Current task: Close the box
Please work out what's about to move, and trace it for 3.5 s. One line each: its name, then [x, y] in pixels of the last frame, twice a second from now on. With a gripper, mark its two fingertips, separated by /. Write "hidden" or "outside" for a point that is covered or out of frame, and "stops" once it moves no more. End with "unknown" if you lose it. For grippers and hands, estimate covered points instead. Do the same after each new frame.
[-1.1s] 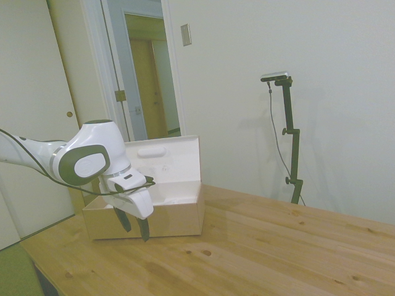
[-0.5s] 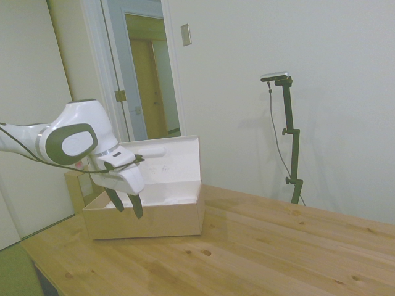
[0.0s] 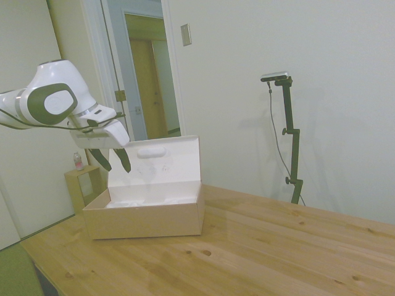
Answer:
cardboard box with hinged lid: [149, 192] [149, 192] [149, 192] [149, 192] [149, 192] [149, 192] [147, 192] [145, 212]
gripper: [128, 170]/[110, 170] [132, 140]/[115, 144] [134, 128]/[117, 133] [143, 125]/[127, 131] [155, 132]/[140, 138] [161, 142]/[146, 148] [157, 146]/[142, 149] [139, 142]/[125, 143]

